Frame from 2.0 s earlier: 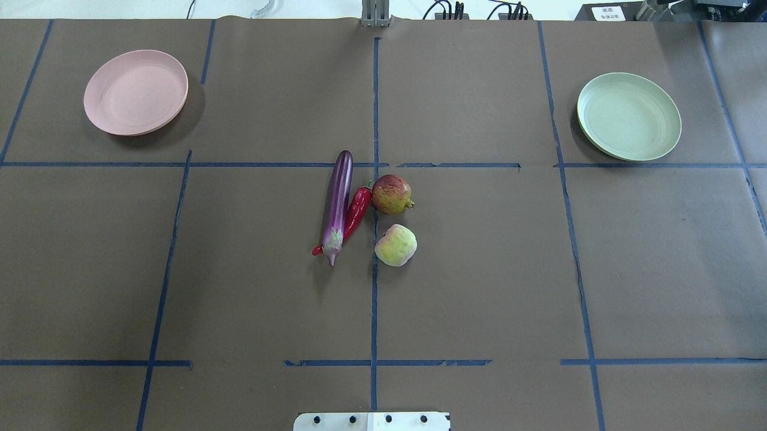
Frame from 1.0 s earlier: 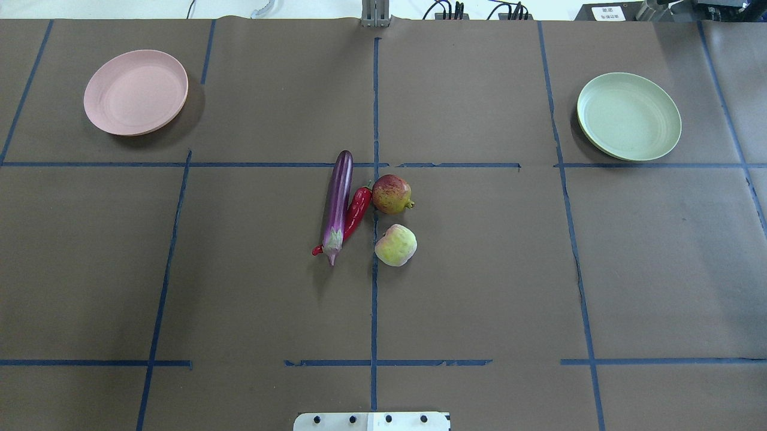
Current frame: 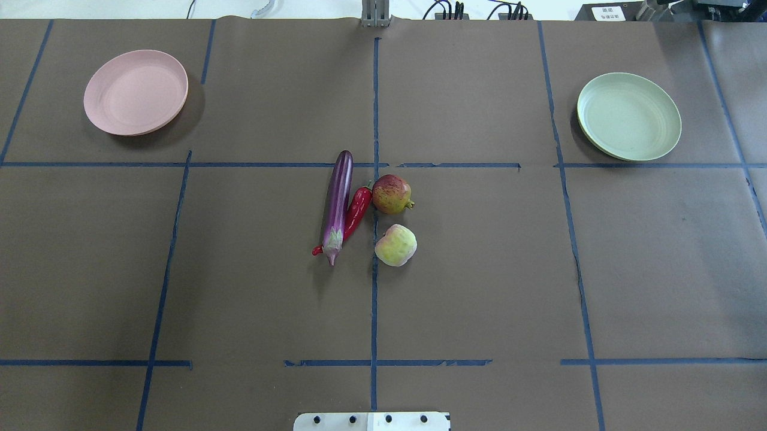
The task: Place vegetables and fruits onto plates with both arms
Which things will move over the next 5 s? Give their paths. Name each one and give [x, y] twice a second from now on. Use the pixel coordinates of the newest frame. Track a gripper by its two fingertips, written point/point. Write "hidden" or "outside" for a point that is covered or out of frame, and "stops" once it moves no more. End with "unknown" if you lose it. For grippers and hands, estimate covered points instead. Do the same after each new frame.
yellow-green peach: [395, 245] [395, 245] [395, 245] [395, 245] [395, 245] [395, 245] [397, 245] [399, 243] [401, 242] [492, 211] [581, 158]
robot's left gripper: outside outside outside outside outside outside outside outside outside outside [28, 160]/[67, 170]
robot's right gripper: outside outside [713, 177]/[755, 179] [597, 155]/[639, 165] [464, 189]/[506, 208] [411, 216]/[449, 242] [389, 218]/[423, 248] [377, 225]/[411, 255] [394, 227]/[419, 248] [484, 200]/[517, 217] [591, 130]/[628, 136]

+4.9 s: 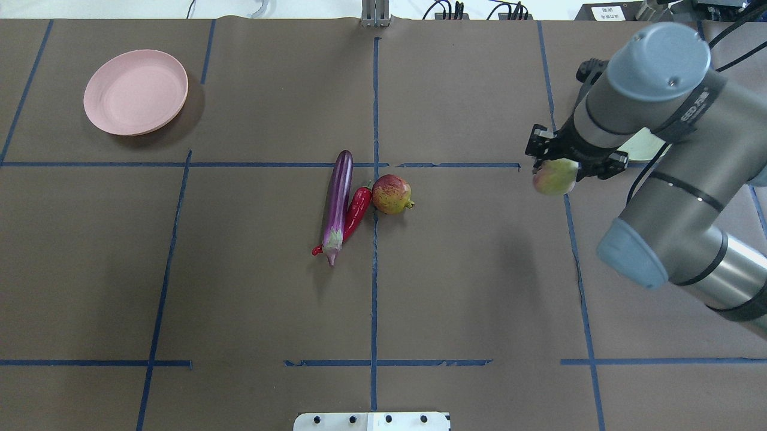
yellow-green peach: [556, 175] [653, 113] [661, 114] [659, 115] [661, 115] [662, 115] [662, 115] hidden hidden [662, 115] [662, 115]
purple eggplant: [338, 206] [338, 206] [338, 206] [338, 206] [338, 206] [333, 178] [296, 138] [190, 100] [130, 84] [115, 88] [111, 89]
robot's left gripper: outside/[35, 173] [149, 166]/[190, 174] [270, 190]/[312, 195] [311, 218]/[354, 221] [320, 223]/[352, 225] [326, 203]/[340, 204] [262, 140]/[276, 137] [156, 100]/[170, 98] [118, 110]/[130, 109] [99, 107]/[131, 103] [103, 95]/[144, 87]
robot's right gripper: [569, 143]/[606, 152] [634, 107]/[669, 109] [647, 110]/[682, 112] [640, 105]/[685, 108] [638, 103]/[683, 106] [631, 99]/[675, 103] [593, 92]/[635, 103] [483, 128]/[523, 150] [427, 146]/[467, 171] [388, 155]/[426, 184] [373, 169]/[411, 197]

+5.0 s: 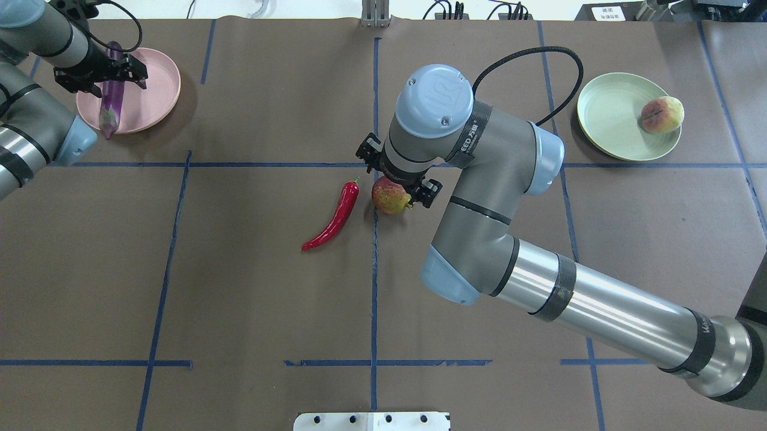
red pomegranate: [392, 194] [392, 194] [392, 194] [394, 192] [415, 171] [462, 141] [549, 104] [610, 96] [624, 103] stops
red chili pepper: [336, 218] [336, 218] [336, 218] [336, 218] [336, 218] [336, 218] [336, 218] [336, 218] [336, 218] [312, 184] [287, 148]
robot's left gripper: [103, 94]/[144, 87] [107, 91]/[148, 82] [146, 93]/[185, 81] [196, 116]/[233, 98] [244, 166]/[282, 148] [301, 202]/[341, 200] [314, 197]/[351, 209] [318, 209]/[354, 226] [324, 209]/[355, 224] [328, 207]/[346, 215] [312, 163]/[323, 167]
robot's right gripper: [372, 170]/[410, 198] [374, 188]/[411, 214] [373, 184]/[409, 208] [375, 182]/[408, 205] [378, 179]/[409, 200] [458, 123]/[493, 139] [557, 95]/[596, 102] [604, 93]/[644, 97] [608, 94]/[653, 98] [610, 94]/[654, 96] [614, 79]/[659, 84]

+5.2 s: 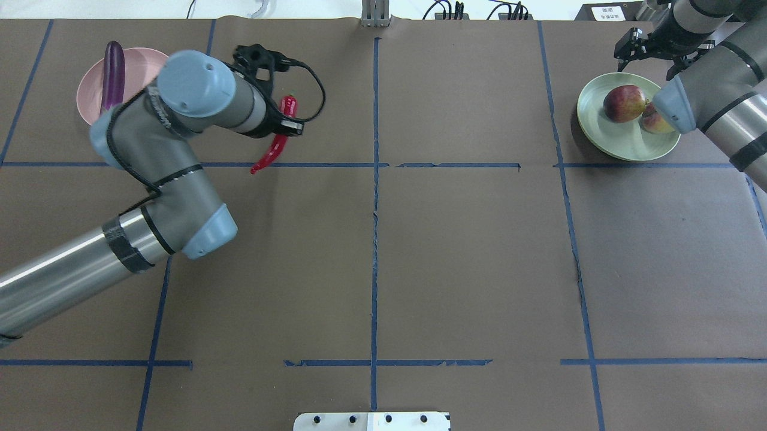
red chili pepper: [278, 135] [175, 97] [150, 92] stops
robot's left gripper: [283, 134]/[294, 136] [167, 88]/[179, 86] [145, 81]/[157, 78] [125, 71]/[151, 67] [123, 71]/[166, 63] [82, 115]/[127, 112] outside/[0, 148] outside outside outside outside
robot's right gripper: [619, 71]/[664, 78] [634, 74]/[679, 85] [639, 79]/[684, 93] [638, 80]/[683, 94] [646, 85]/[695, 100] [706, 110]/[760, 120] outside outside outside outside outside

